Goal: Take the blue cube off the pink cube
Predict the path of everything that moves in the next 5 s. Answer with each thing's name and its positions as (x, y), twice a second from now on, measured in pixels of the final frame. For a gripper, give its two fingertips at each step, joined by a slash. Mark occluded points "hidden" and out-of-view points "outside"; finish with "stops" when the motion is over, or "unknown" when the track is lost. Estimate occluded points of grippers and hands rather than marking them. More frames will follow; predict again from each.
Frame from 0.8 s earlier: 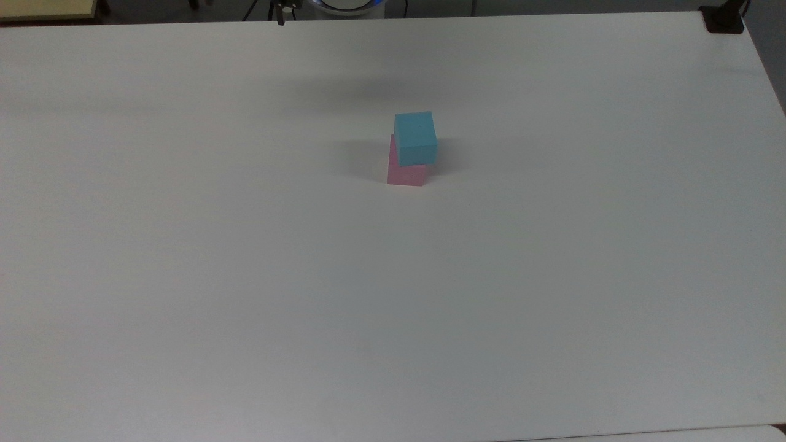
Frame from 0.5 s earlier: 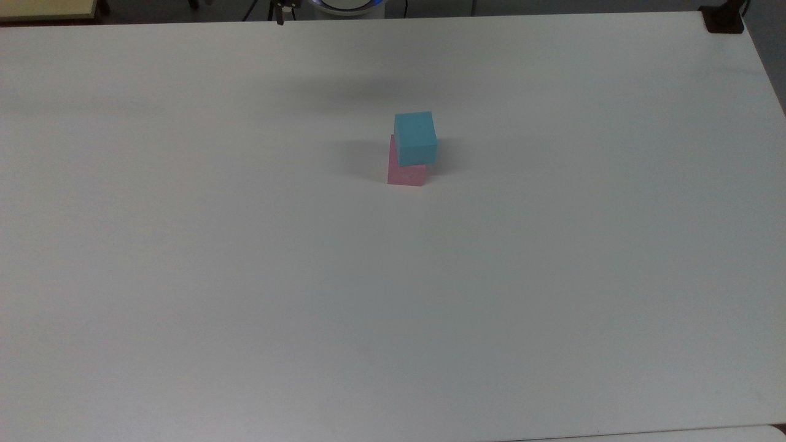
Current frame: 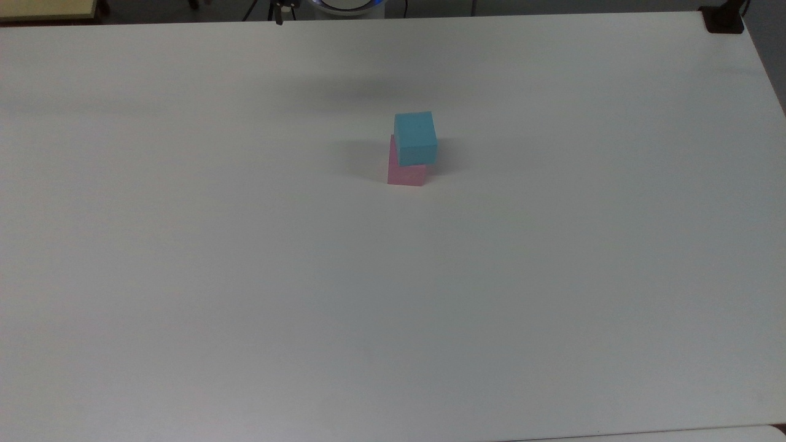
black two-finger gripper: (206, 1)/(279, 23) (206, 1)/(278, 23) (205, 1)/(278, 23) (205, 1)/(278, 23) (209, 4)/(282, 25) (235, 24)/(307, 40) (317, 97)/(386, 100) (395, 133)/(454, 129) (395, 138)/(447, 134) (389, 132)/(445, 128) (382, 132)/(440, 127)

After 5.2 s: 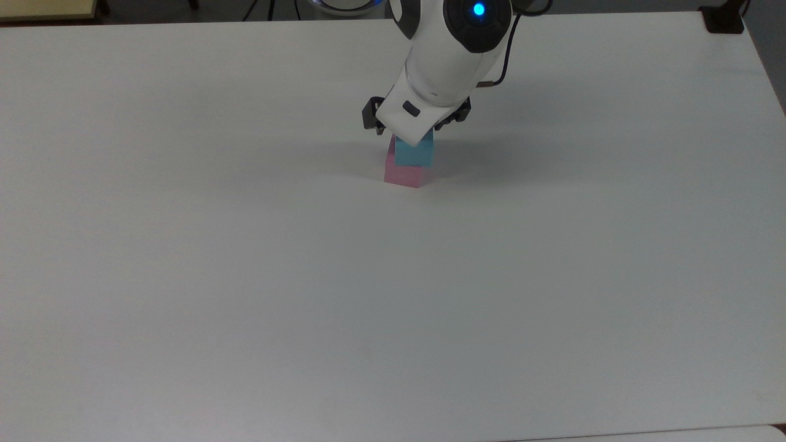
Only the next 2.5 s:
blue cube: (415, 140) (392, 140) (310, 164) (244, 202) stops
black two-finger gripper: (379, 134)/(437, 129) (369, 142)/(415, 137) (288, 161)/(331, 162) (218, 201)/(266, 205) (214, 143)/(280, 151) (216, 55)/(289, 68)

